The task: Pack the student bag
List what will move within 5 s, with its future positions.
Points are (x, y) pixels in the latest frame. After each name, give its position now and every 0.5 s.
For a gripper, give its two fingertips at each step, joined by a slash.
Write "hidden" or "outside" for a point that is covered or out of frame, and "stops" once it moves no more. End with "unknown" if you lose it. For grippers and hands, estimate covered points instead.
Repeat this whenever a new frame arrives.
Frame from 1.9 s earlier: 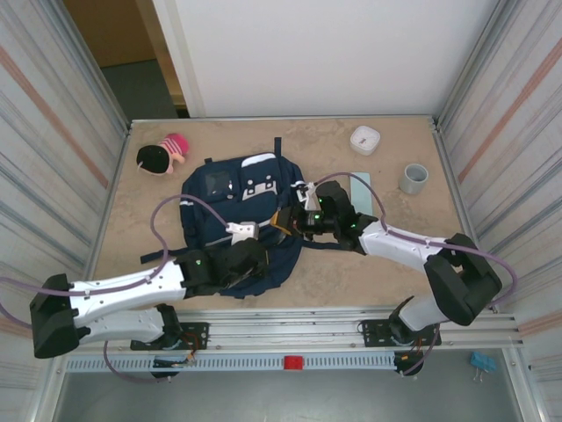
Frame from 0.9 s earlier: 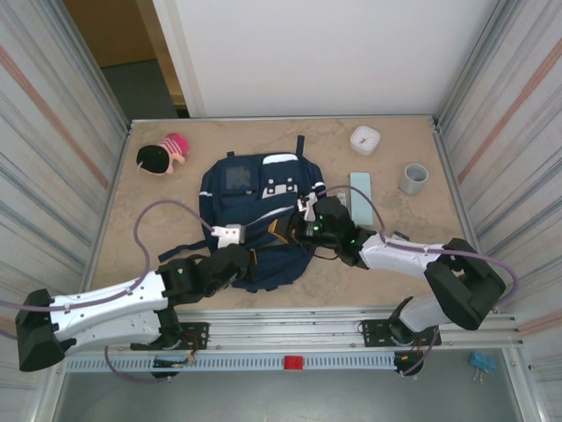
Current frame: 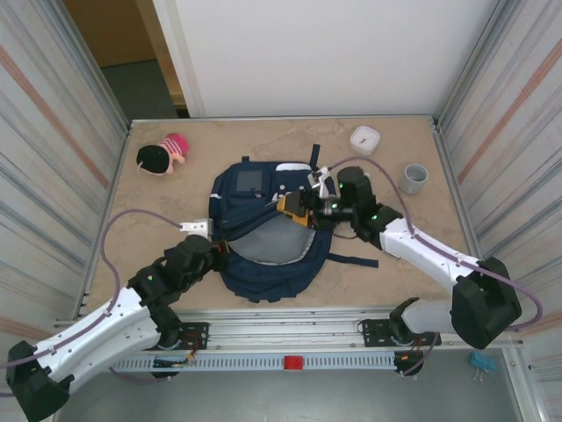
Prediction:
navy blue backpack: (271, 229) (271, 230) (271, 231) (269, 231) (268, 228) (268, 227) (250, 212) stops
robot's left gripper: (225, 241)/(225, 241) (228, 240)/(228, 240) (218, 225)/(218, 225) (218, 225)/(218, 225) (211, 212)/(215, 212) (187, 211)/(209, 206) (184, 215)/(207, 210) (194, 223)/(215, 217) (218, 227)/(239, 224) (233, 219)/(254, 218) (226, 220)/(247, 217)
robot's right gripper: (279, 206)/(288, 214) (271, 215)/(273, 217) (275, 198)/(276, 199) (278, 192)/(279, 193) (279, 194)/(280, 195) (269, 188)/(271, 188) (249, 190)/(251, 191) (244, 205)/(256, 209) (277, 224)/(297, 226) (347, 208)/(372, 213) (349, 208)/(374, 209)

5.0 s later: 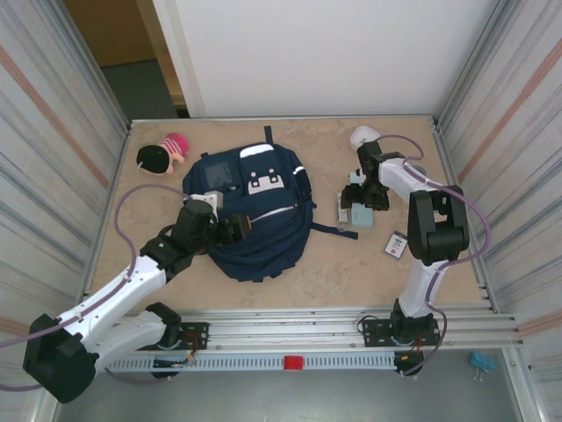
light blue pencil case: (361, 199) (362, 196) (364, 196) (369, 190) (372, 196) (368, 200) (361, 193) (299, 230) (273, 237) (260, 236) (255, 234)
robot's left gripper: (226, 220)/(247, 218) (225, 219)/(246, 216) (226, 215)/(247, 212) (227, 214)/(248, 213) (242, 211)/(258, 227) (244, 214)/(259, 232) (248, 207)/(249, 208) (242, 195)/(243, 196) stops
robot's right gripper: (350, 208)/(374, 209) (354, 198)/(379, 198) (355, 199)/(375, 200) (359, 199)/(377, 200) (362, 196)/(381, 197) (357, 207)/(375, 207) (351, 198)/(367, 194) (299, 245)/(301, 222) (277, 249)/(270, 228) (271, 239)/(268, 214) (263, 253)/(263, 235)

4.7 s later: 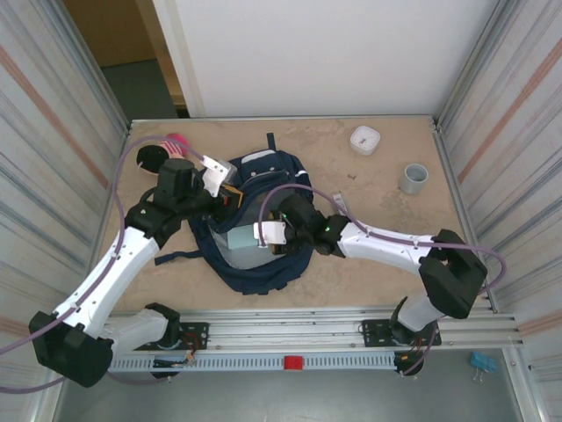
navy blue backpack: (252, 221) (252, 221) (243, 204) (245, 215) stops
light blue pencil case: (258, 234) (253, 235) (252, 224) (244, 231) (245, 232) (246, 229) (245, 223) (245, 216) (245, 212) stops
robot's right gripper: (273, 242)/(272, 220) (257, 249)/(257, 235) (241, 220)/(242, 213) (248, 234)/(250, 215) (261, 248)/(272, 235) (249, 242)/(262, 246) (243, 237)/(253, 242) (238, 227)/(245, 232) (231, 212)/(238, 217) (238, 221)/(250, 226) (312, 210)/(328, 216)

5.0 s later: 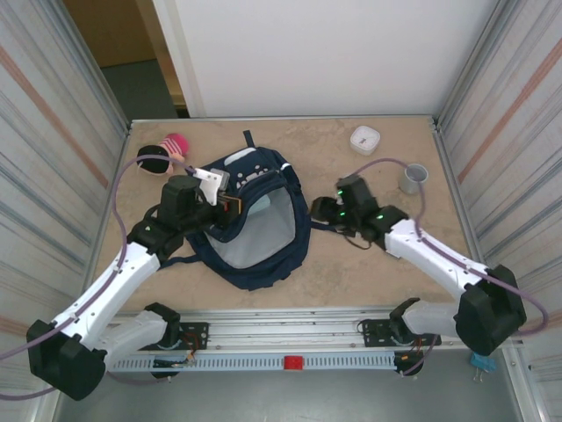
light blue pencil case: (245, 211) (245, 211) (245, 211) (245, 211) (245, 211) (245, 211) (245, 211) (245, 211) (255, 220) stops
small white labelled box: (397, 244) (397, 244) (397, 244) (397, 244) (397, 244) (397, 245) (396, 246) (392, 243) (334, 230) (278, 240) (265, 247)
robot's left gripper: (240, 198)/(241, 198) (241, 200)/(241, 200) (241, 200)/(241, 200) (241, 200)/(242, 200) (240, 199)/(241, 200) (240, 200)/(241, 200) (240, 200)/(241, 200) (241, 200)/(241, 200) (255, 208)/(256, 208) (257, 207)/(258, 207) (252, 208)/(253, 209)
robot's right gripper: (314, 210)/(330, 215) (392, 223)/(409, 236) (394, 239)/(411, 251) (388, 239)/(406, 248) (389, 242)/(407, 250) (389, 242)/(407, 249) (388, 242)/(407, 250) (385, 238)/(400, 245) (326, 221)/(339, 228) (278, 227)/(293, 237) (270, 249)/(284, 257)

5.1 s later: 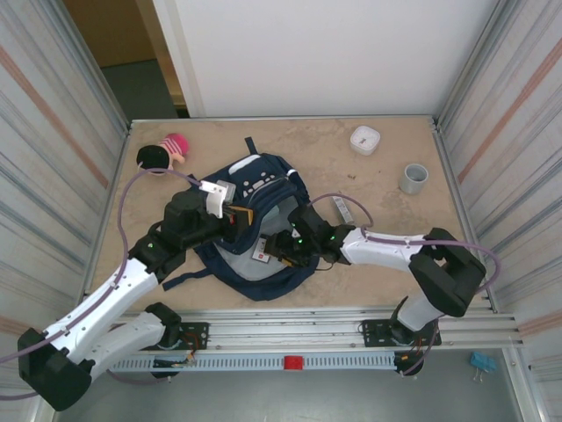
navy blue backpack: (255, 226) (255, 226) (255, 226) (252, 225) (251, 225) (249, 222) (249, 222) (249, 222) (249, 222) (253, 214) (256, 209)
small white labelled box: (263, 249) (261, 241) (259, 233) hidden hidden hidden hidden hidden hidden hidden hidden
robot's left gripper: (252, 209)/(253, 209) (252, 209)/(253, 209) (251, 210)/(252, 210) (260, 221)/(261, 221) (265, 235)/(270, 237) (269, 246)/(279, 251) (261, 224)/(282, 234) (210, 229)/(232, 227) (202, 234)/(223, 228) (205, 232)/(222, 224) (212, 238)/(226, 232)
robot's right gripper: (267, 251)/(280, 258) (249, 246)/(257, 251) (264, 235)/(277, 242) (301, 226)/(319, 230) (319, 219)/(341, 220) (320, 205)/(339, 207) (309, 209)/(328, 202) (266, 272)/(273, 249) (266, 278)/(267, 271) (282, 253)/(282, 252) (292, 248)/(292, 247)

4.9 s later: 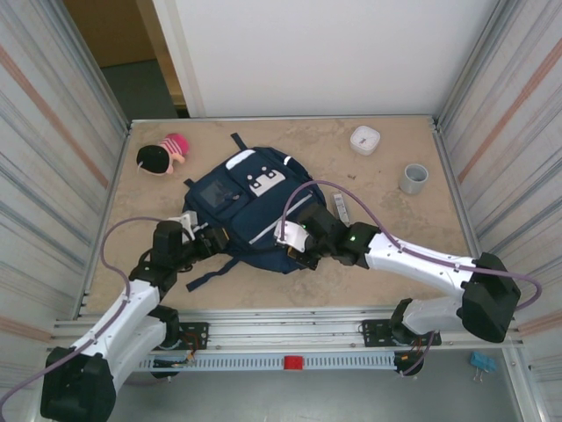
robot's left gripper: (210, 238)/(226, 231) (224, 233)/(230, 231) (225, 234)/(231, 232) (227, 233)/(228, 233) (228, 237)/(228, 237) (226, 238)/(227, 238) (226, 238)/(226, 238) (225, 237)/(226, 237) (239, 241)/(239, 241) (262, 253)/(262, 254) (287, 249)/(295, 261)
robot's right gripper: (291, 248)/(292, 247) (297, 244)/(297, 244) (296, 244)/(296, 243) (297, 242)/(297, 242) (293, 228)/(307, 221) (296, 235)/(307, 244) (289, 232)/(299, 242) (292, 225)/(293, 226) (287, 207)/(287, 208) stops

